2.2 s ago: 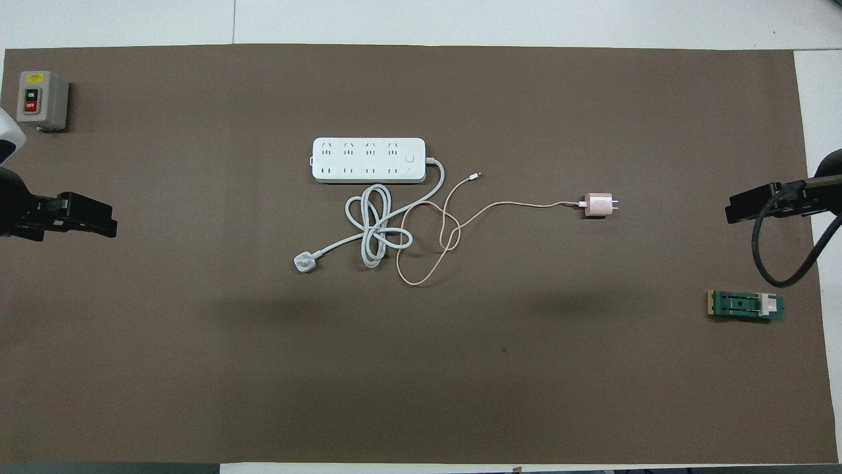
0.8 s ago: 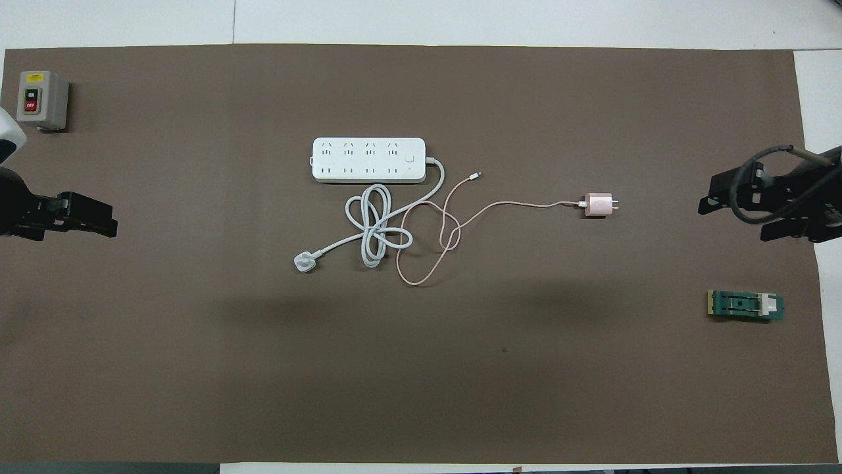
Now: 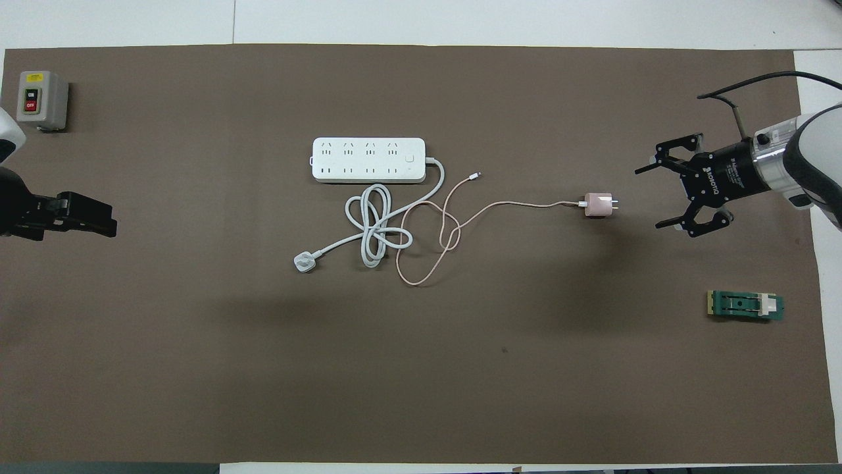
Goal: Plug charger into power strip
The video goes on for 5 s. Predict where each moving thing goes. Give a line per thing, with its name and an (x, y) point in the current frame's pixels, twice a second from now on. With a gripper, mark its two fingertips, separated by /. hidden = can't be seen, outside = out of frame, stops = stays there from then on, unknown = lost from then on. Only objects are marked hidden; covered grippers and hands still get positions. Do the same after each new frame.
pink charger: (600, 204) (600, 204) (600, 204) (599, 205) (597, 207) (575, 193) (509, 171) (437, 167) (380, 176) (370, 178) (370, 178)
robot's left gripper: (109, 228)/(40, 233) (101, 228)/(31, 234) (112, 220)/(43, 224) (152, 174)/(124, 187) (204, 169)/(197, 185) (229, 167)/(236, 192) (253, 167)/(262, 190) (291, 173)/(298, 188) (291, 153)/(298, 167) (279, 141)/(285, 155) (320, 129)/(324, 139)
robot's right gripper: (656, 222)/(637, 173) (623, 226)/(611, 181) (615, 230)/(604, 186) (607, 226)/(598, 185) (599, 217)/(594, 195) (579, 205)/(573, 182) (516, 180)/(510, 154) (417, 183)/(413, 155) (376, 192)/(374, 165) stops

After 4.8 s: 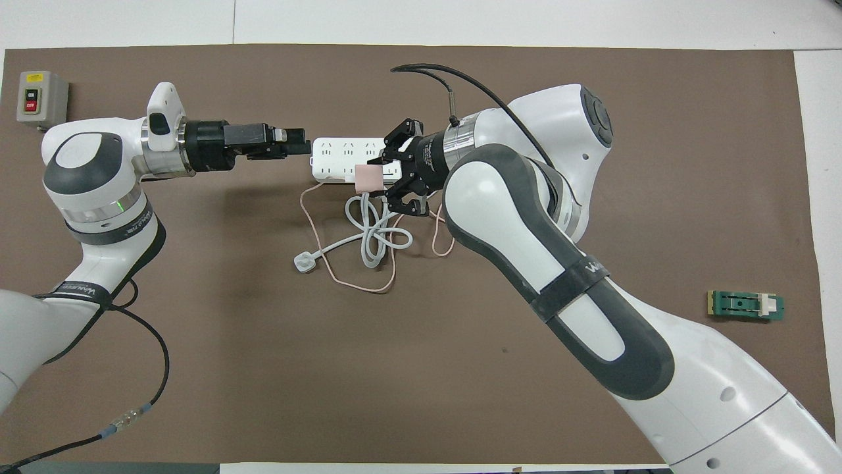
pink charger: (370, 178) (370, 178) (371, 176) (371, 175) (371, 174) (371, 174) (371, 173) (371, 172) (356, 164) (295, 156) (255, 146)
robot's left gripper: (304, 133)/(310, 144) (330, 136)/(333, 148) (359, 149)/(358, 167) (358, 158)/(359, 174) (359, 168)/(360, 182) (362, 169)/(363, 182) (367, 172)/(368, 179) (368, 173)/(368, 177) (355, 164)/(354, 167) (297, 159)/(292, 157) (244, 158)/(237, 150)
robot's right gripper: (374, 193)/(372, 165) (375, 193)/(373, 165) (376, 192)/(375, 164) (375, 191)/(374, 163) (375, 190)/(374, 162) (375, 190)/(374, 162) (375, 190)/(374, 162) (374, 189)/(373, 161) (378, 201)/(379, 147) (424, 166)/(426, 109) (490, 148)/(488, 86)

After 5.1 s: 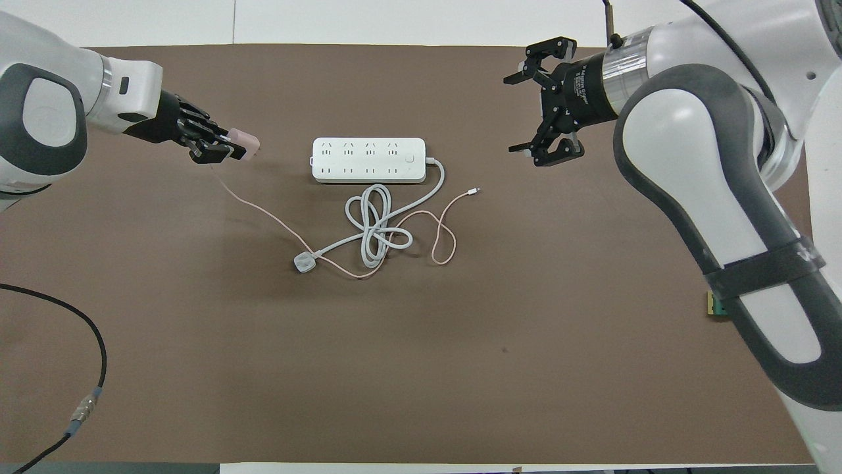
pink charger: (243, 144) (272, 131) (296, 133) hidden hidden hidden hidden hidden hidden hidden hidden
robot's left gripper: (240, 152)/(233, 142) (269, 139)/(264, 125) (289, 140)/(287, 125) (289, 142)/(287, 127) (305, 150)/(304, 134) (310, 164)/(309, 150) (312, 164)/(310, 149) stops
robot's right gripper: (513, 146)/(509, 83) (575, 156)/(552, 99) (667, 156)/(619, 120) (723, 159)/(659, 151) (780, 195)/(708, 200) (786, 228)/(713, 233) (793, 228)/(719, 230) (796, 228)/(722, 229) (793, 219)/(720, 220) stops

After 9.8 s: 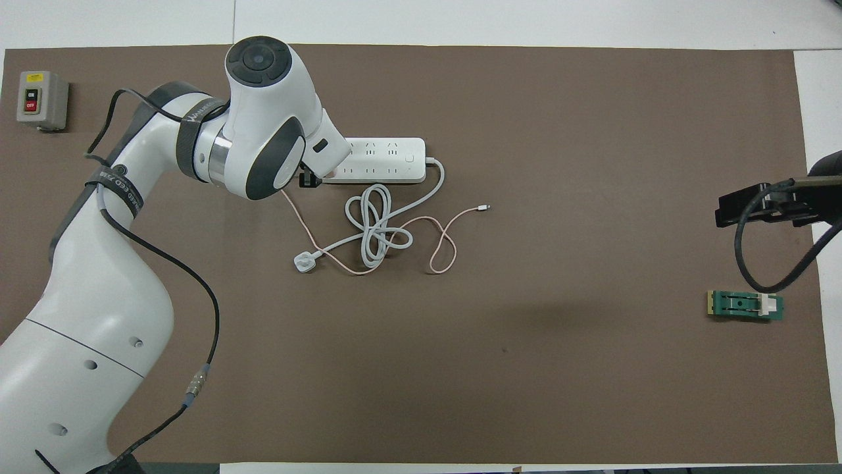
robot's left gripper: (319, 172)/(320, 158) (321, 171)/(321, 156) (324, 158)/(323, 107) (253, 153)/(230, 96) (149, 176)/(93, 144) (76, 195)/(3, 193) (58, 206)/outside (59, 210)/outside (75, 215)/outside (78, 214)/(3, 221) (82, 213)/(7, 220)

